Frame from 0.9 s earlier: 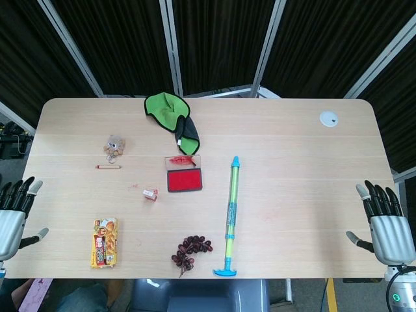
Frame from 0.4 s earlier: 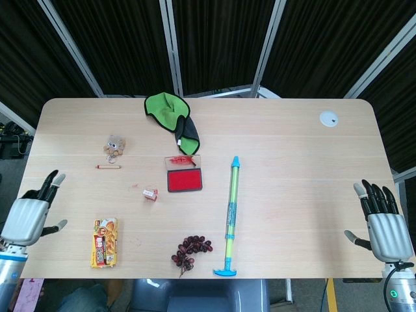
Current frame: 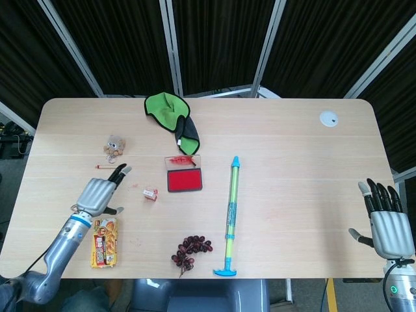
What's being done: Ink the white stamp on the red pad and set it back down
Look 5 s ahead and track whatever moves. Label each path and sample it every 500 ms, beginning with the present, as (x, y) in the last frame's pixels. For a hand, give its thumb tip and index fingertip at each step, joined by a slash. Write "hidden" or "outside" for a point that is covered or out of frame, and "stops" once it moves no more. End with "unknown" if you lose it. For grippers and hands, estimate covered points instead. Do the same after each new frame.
white stamp: (150, 194) (150, 194) (151, 194) (151, 194) (151, 194) (151, 195) (157, 178) (173, 173) (179, 174) (180, 176) (178, 172)
left robot hand: (122, 209)/(130, 168) (138, 202)/(145, 180) (144, 199)/(151, 185) (147, 200)/(154, 188) (149, 199)/(155, 190) (151, 198)/(156, 192) (157, 181)/(161, 174) (175, 176)/(177, 169) (181, 177)/(183, 169) (182, 178)/(184, 170) (180, 175)/(183, 166)
right robot hand: (350, 229)/(360, 183) (356, 232)/(367, 184) (357, 231)/(369, 184) (359, 230)/(372, 183) (360, 228)/(373, 182) (361, 228)/(374, 181) (363, 227)/(377, 181) (366, 226)/(381, 180) (368, 226)/(384, 180) (371, 226)/(388, 180) (371, 226)/(389, 180)

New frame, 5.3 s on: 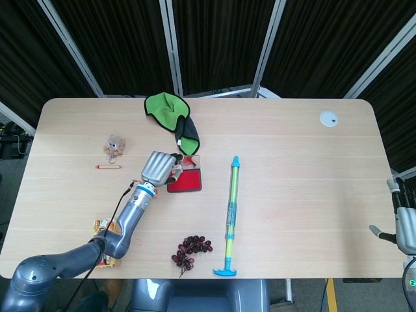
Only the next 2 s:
white stamp: (177, 168) (156, 175) (148, 181) stops
left robot hand: (179, 172)/(181, 163) (157, 178)/(160, 170) (149, 184)/(152, 176) (148, 186)/(154, 173) (135, 185)/(140, 158)
right robot hand: (371, 226)/(389, 180) (367, 226)/(384, 180) (366, 226)/(382, 179) stops

